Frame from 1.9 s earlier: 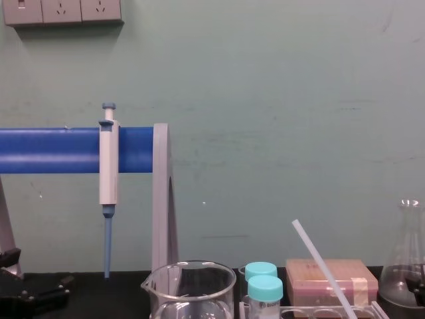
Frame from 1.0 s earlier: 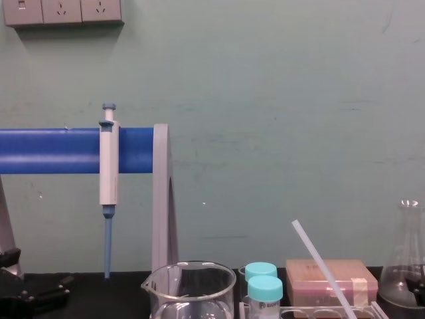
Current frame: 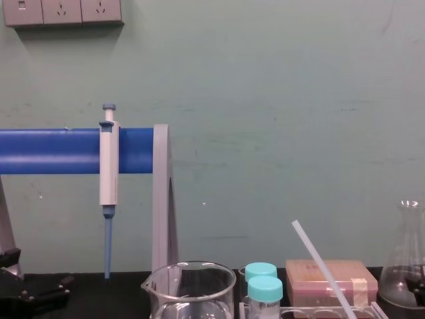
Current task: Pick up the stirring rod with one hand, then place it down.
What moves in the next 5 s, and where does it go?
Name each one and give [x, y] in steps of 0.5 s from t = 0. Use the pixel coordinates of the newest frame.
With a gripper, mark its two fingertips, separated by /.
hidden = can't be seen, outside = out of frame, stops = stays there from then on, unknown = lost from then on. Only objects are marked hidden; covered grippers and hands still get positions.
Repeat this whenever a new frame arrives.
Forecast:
right black gripper: [409, 283]/[424, 255] [383, 264]/[410, 230] [357, 244]/[395, 205] [338, 241]/[377, 204] [322, 249]/[356, 219] [307, 257]/[335, 234] [303, 267]/[329, 245] [301, 277]/[326, 255] [301, 279]/[323, 261] [305, 276]/[320, 264] [310, 274]/[320, 266]

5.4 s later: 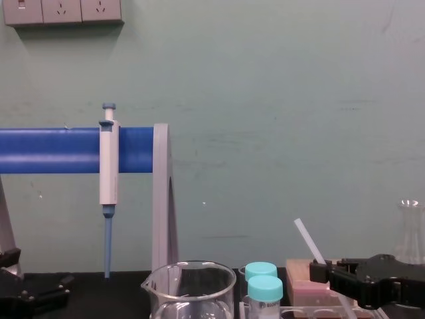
white plastic stirring rod: [345, 303] [358, 260] [373, 216] [384, 199] [384, 202] [384, 202] [384, 202] [384, 202] [384, 202] [384, 202] [377, 204]
right black gripper: [315, 272]/[320, 269] [329, 223]/[335, 220] [352, 180]/[359, 176] [365, 163]/[374, 159] [365, 167]/[375, 163] [365, 167]/[374, 163] [364, 167]/[373, 163] [364, 167]/[373, 163] [364, 167]/[373, 163] [364, 167]/[373, 163] [358, 168]/[366, 164]

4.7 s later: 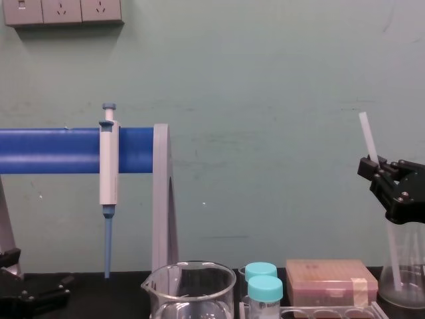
white plastic stirring rod: [384, 202] [373, 205] [357, 213] [350, 224] [347, 239] [347, 257] [346, 276] [345, 288] [345, 288] [347, 303] [347, 303]
right black gripper: [364, 167]/[373, 163] [353, 169]/[362, 165] [335, 176]/[344, 172] [327, 185]/[336, 181] [323, 200]/[331, 196] [321, 218]/[329, 214] [319, 236]/[327, 233] [318, 249]/[325, 246] [318, 249]/[325, 245] [306, 251]/[327, 238] [301, 249]/[336, 228]

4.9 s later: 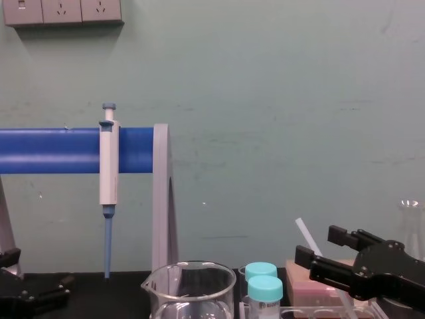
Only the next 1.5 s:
right black gripper: [299, 255]/[332, 234] [309, 227]/[351, 205] [372, 211]/[424, 200] [383, 244]/[424, 230]

